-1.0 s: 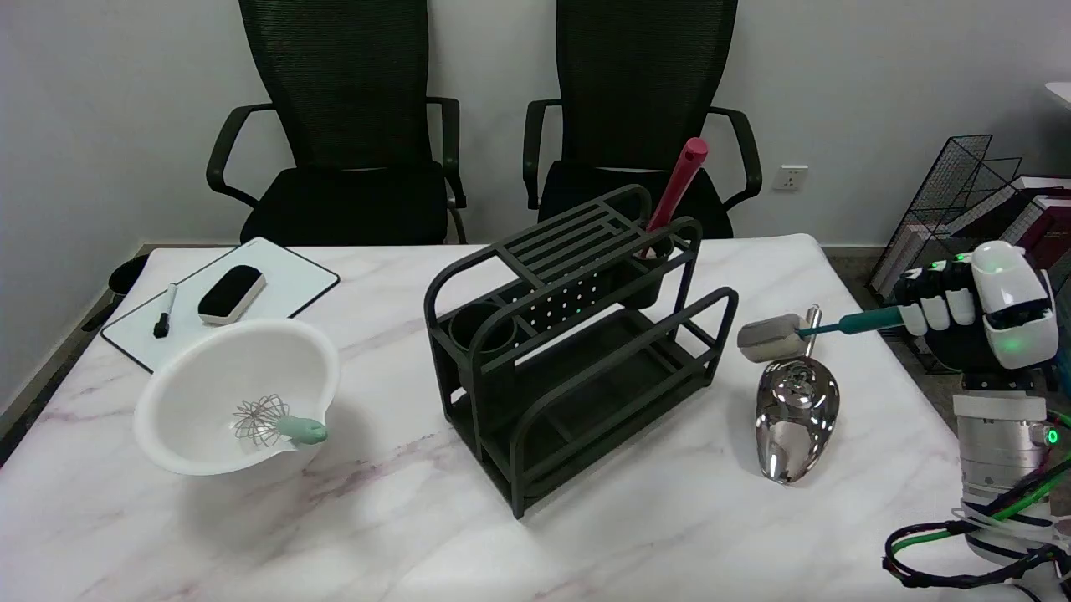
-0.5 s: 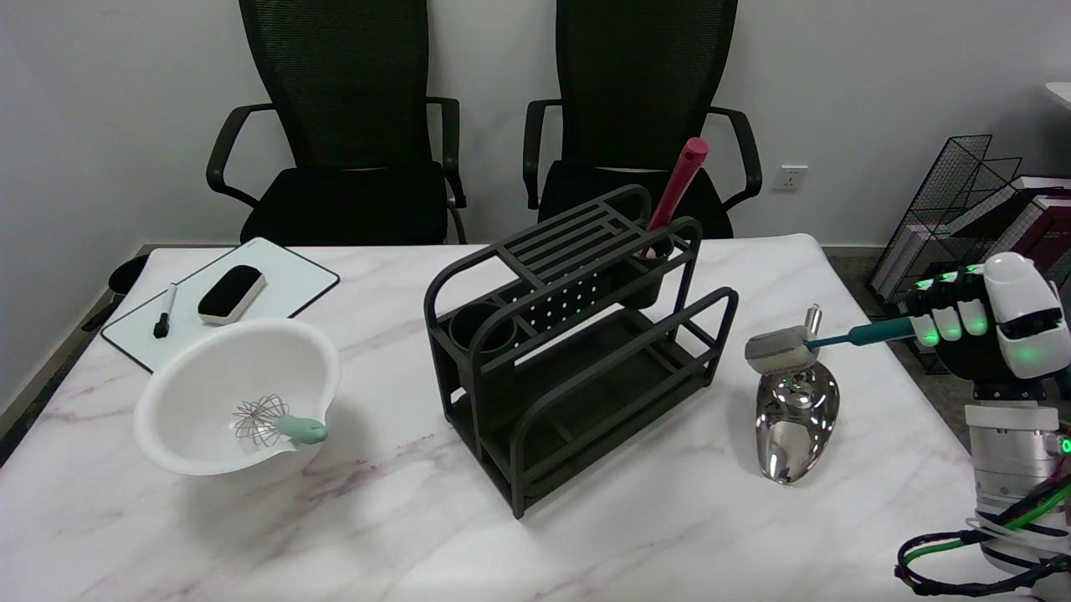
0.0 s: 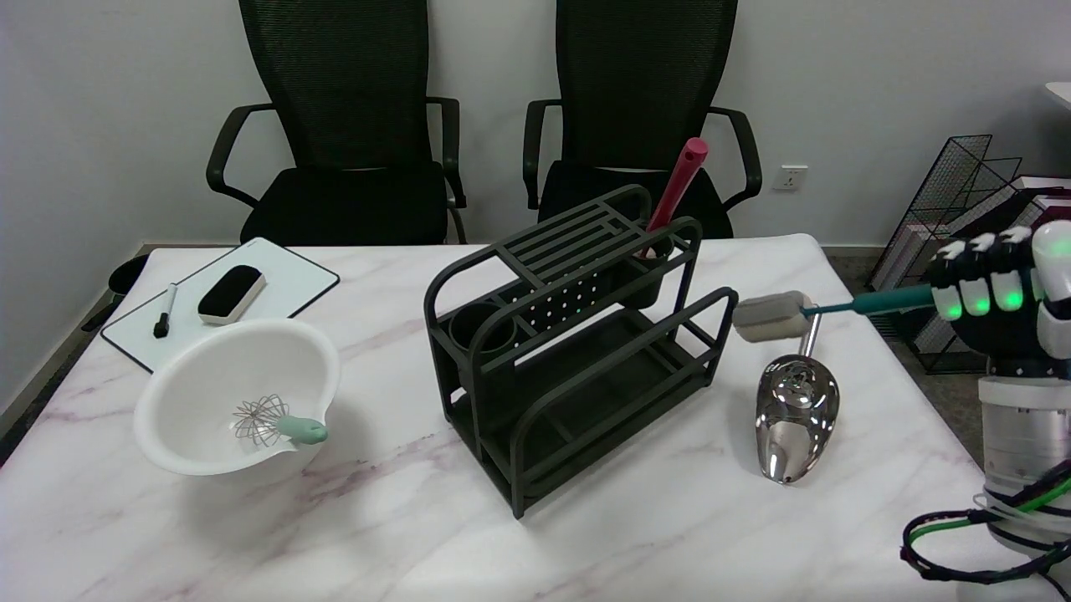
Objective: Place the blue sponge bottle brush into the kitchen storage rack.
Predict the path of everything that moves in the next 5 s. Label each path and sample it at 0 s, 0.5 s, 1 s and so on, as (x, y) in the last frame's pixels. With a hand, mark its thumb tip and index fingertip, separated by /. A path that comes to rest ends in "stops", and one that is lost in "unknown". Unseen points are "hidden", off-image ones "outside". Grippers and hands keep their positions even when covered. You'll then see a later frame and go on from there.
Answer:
blue sponge bottle brush: (838, 308) (803, 269) (713, 234) (623, 198) (542, 197) (482, 216) (484, 227) (485, 237) (496, 242) (507, 258) (516, 266)
five-fingered robot hand: (1043, 231)/(1017, 241) (1011, 154)/(982, 174) (886, 90)/(860, 110) (761, 26)/(737, 46) (642, 0)/(622, 23) (544, 4)/(529, 33) (510, 26)/(508, 63) (477, 48)/(486, 93) (482, 61)/(494, 107) (498, 78)/(509, 123) (507, 93)/(518, 136)

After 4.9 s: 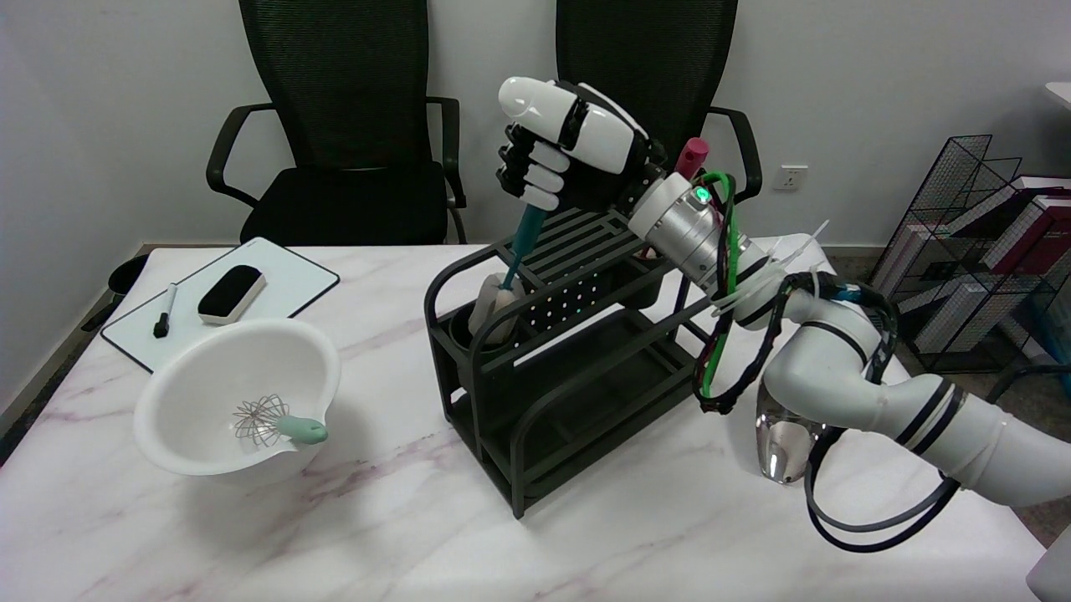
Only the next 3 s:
blue sponge bottle brush: (515, 264) (517, 273) (510, 276) (512, 278) (514, 280) stops
five-fingered robot hand: (507, 90)/(519, 134) (505, 104)/(517, 147) (495, 112)/(507, 155) (483, 114)/(466, 169) (484, 110)/(446, 176) (537, 85)/(509, 151) (590, 60)/(571, 127)

